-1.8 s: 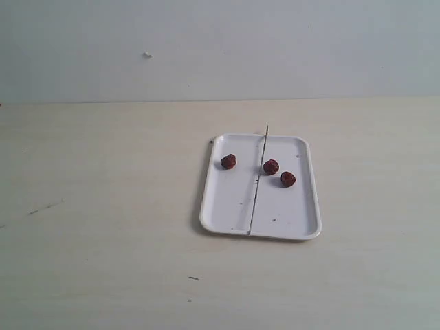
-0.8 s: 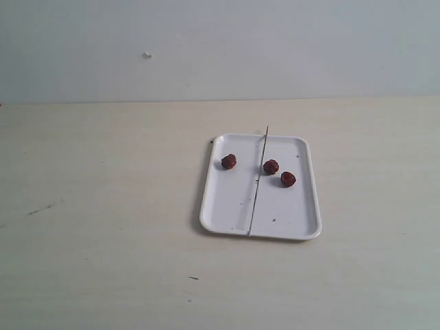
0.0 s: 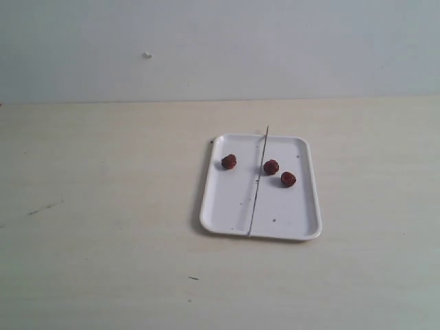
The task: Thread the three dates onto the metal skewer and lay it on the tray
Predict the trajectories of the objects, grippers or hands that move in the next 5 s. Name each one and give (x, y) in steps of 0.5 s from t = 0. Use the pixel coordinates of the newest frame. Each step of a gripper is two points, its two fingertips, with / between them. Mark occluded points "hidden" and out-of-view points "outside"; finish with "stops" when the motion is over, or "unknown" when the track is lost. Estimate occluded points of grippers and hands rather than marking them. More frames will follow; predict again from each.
thin metal skewer: (258, 181) (258, 181) (258, 181) (258, 181) (258, 181) (258, 181) (258, 181) (253, 168) (303, 125) (346, 89) (353, 89)
robot's right gripper: outside (409, 87)/(409, 87) (269, 202)/(269, 202) (247, 198)/(267, 201) (237, 204)/(257, 208) (242, 203)/(262, 207) (241, 211)/(259, 215) (245, 204)/(247, 204) (299, 107)/(301, 107) (393, 134)/(394, 133) (391, 126)/(393, 125)

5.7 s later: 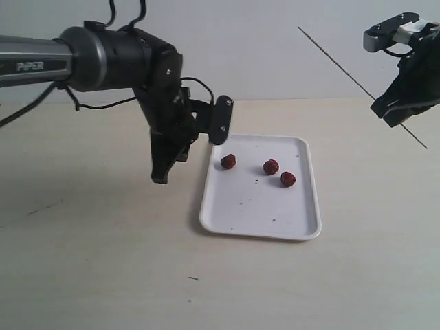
thin metal skewer: (362, 88) (354, 85) (346, 81) (346, 80) (346, 80) (346, 79) (338, 75) (317, 96) (300, 133) (289, 132) (275, 128)
dark red date: (229, 162) (229, 162) (229, 162) (230, 162) (232, 163) (232, 163) hidden (256, 92) (258, 51) (237, 47) (197, 39)
robot's left gripper: (179, 160)/(179, 160) (219, 146)/(211, 157) (239, 153)/(224, 170) (245, 154)/(230, 171) (245, 155)/(230, 172) (242, 160)/(234, 169) (238, 147)/(235, 157) (256, 86)/(260, 90) (258, 45)/(261, 41) (223, 38)/(225, 31) (194, 42)/(196, 32)
robot's right gripper: (387, 125)/(388, 125) (373, 121)/(374, 121) (372, 121)/(373, 120) (372, 120)/(373, 120) (372, 119)/(373, 119) (372, 119)/(373, 119) (364, 116)/(365, 115) (327, 145)/(328, 145) (309, 170)/(310, 170) (305, 170)/(306, 170) (291, 168)/(291, 169)

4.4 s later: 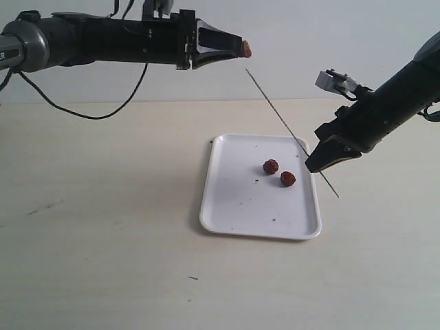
thin metal skewer: (292, 133) (278, 129) (268, 128) (254, 130) (250, 126) (251, 120) (252, 119) (253, 118) (257, 119) (254, 125) (252, 117)
dark red date: (245, 49) (205, 41) (200, 38) (200, 38) (200, 38) (198, 38) (200, 39) (201, 40) (211, 41) (219, 45) (228, 59)
robot's left gripper: (239, 50)/(242, 44) (192, 37)/(194, 27) (197, 41)/(199, 31) (197, 41)/(199, 31) (197, 41)/(198, 31) (195, 41)/(197, 31) (194, 41)/(196, 32) (198, 43)/(201, 33) (210, 44)/(212, 34) (216, 50)/(219, 41) (228, 65)/(231, 56)
robot's right gripper: (307, 170)/(307, 170) (293, 170)/(294, 170) (290, 168)/(290, 168) (272, 174)/(273, 174) (270, 172)/(271, 172) (269, 163)/(269, 163) (268, 163)/(269, 163) (268, 162)/(268, 162) (268, 162)/(268, 162) (258, 167)/(258, 167) (258, 166)/(259, 166)

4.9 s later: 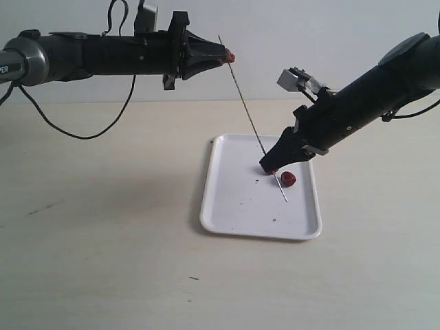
thin metal skewer: (253, 118) (249, 111) (260, 102) (310, 85) (323, 82) stops
dark red date: (228, 57) (232, 66) (244, 59) (298, 42) (311, 40) stops
robot's left gripper: (226, 61)/(229, 53) (230, 70)/(233, 62) (230, 79)/(239, 60) (227, 125)/(240, 117) (258, 165)/(276, 183) (266, 148)/(265, 177) (276, 152)/(260, 178) (283, 149)/(266, 174) (283, 154)/(265, 178) (279, 159)/(265, 177) (278, 161)/(265, 177)
robot's right gripper: (259, 168)/(259, 167) (256, 162)/(256, 162) (259, 153)/(260, 152) (314, 131)/(315, 131) (324, 131)/(325, 131) stops

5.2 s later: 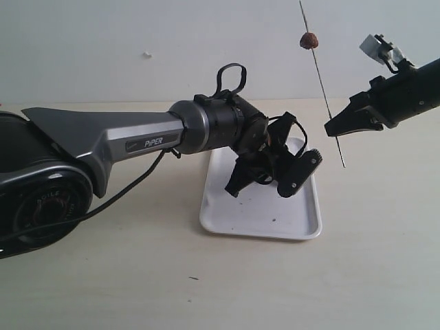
thin metal skewer: (322, 84) (321, 82) (321, 83) (317, 111) (315, 128) (312, 144) (306, 139) (302, 136) (283, 141) (307, 132) (312, 132)
dark red date: (309, 41) (309, 39) (307, 41) (300, 69) (294, 87) (287, 104) (280, 99) (277, 96) (256, 102) (280, 91) (284, 91)
robot's left gripper: (277, 162)/(266, 177) (275, 162)/(268, 176) (267, 133)/(267, 148) (257, 91)/(270, 96) (251, 62)/(264, 53) (254, 57)/(265, 47) (250, 58)/(262, 48) (248, 58)/(260, 49) stops
robot's right gripper: (324, 133)/(325, 133) (323, 131)/(324, 131) (324, 133)/(325, 133) (323, 156)/(323, 156) (324, 170)/(325, 170) (326, 187)/(327, 187) (320, 183)/(321, 183) (317, 181)/(317, 181) (301, 186)/(301, 186) (325, 185)/(325, 185) (328, 176)/(329, 176)

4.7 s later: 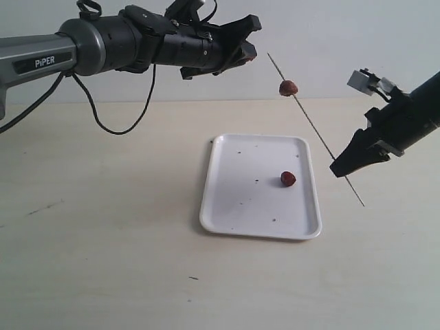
thin metal skewer: (316, 129) (310, 133) (305, 138) (301, 144) (309, 138) (309, 135) (308, 133) (308, 133) (305, 134) (301, 136) (295, 126)
dark red date: (288, 88) (282, 92) (275, 98) (268, 105) (280, 97) (280, 94) (280, 93) (279, 92) (276, 93) (271, 95) (269, 86)
robot's right gripper: (331, 175)/(332, 174) (328, 177)/(329, 177) (314, 184)/(315, 183) (320, 188)/(320, 188) (327, 182)/(328, 182) (325, 180)/(325, 180) (324, 179)/(324, 179) (323, 178)/(323, 178) (323, 179)/(324, 179) (317, 181)/(318, 181) (311, 173)/(311, 173)

